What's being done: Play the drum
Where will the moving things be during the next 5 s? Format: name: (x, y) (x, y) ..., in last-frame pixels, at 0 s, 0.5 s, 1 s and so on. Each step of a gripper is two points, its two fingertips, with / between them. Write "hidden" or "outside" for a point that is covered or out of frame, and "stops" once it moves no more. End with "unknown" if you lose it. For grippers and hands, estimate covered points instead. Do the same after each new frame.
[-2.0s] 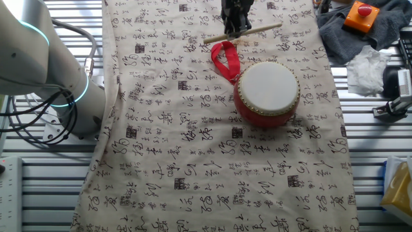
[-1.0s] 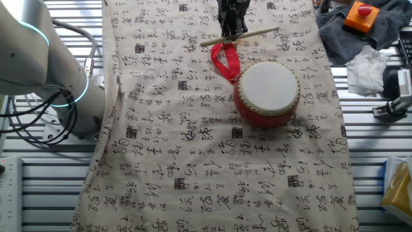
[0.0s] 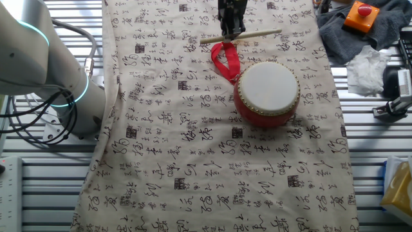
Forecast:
wooden drumstick: (240, 37) (240, 37) (240, 37) (240, 38) (237, 44) (234, 53) (233, 65) (232, 74) (233, 79) (233, 84) (234, 84)
gripper: (225, 37)/(226, 40) (226, 37)/(226, 40) (225, 37)/(226, 40) (225, 37)/(226, 41) (221, 43)/(221, 47) (219, 54)/(220, 58) (217, 67)/(218, 71) (216, 77)/(217, 81) (215, 81)/(217, 85) (218, 85)/(220, 89) (220, 87)/(221, 90)

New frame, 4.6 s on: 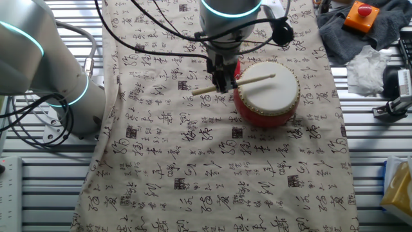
wooden drumstick: (233, 84) (234, 84) (235, 83) (235, 82) (237, 81) (238, 80) (240, 83) (241, 84) (243, 83) (241, 81) (243, 75)
gripper: (218, 85)/(220, 89) (220, 87)/(221, 90) (224, 86)/(225, 90) (221, 81)/(222, 85) (222, 81)/(223, 85) (223, 80)/(224, 84) (225, 83)/(226, 87) (227, 84)/(228, 88) (228, 83)/(229, 87) (227, 80)/(228, 84) (226, 76)/(227, 80)

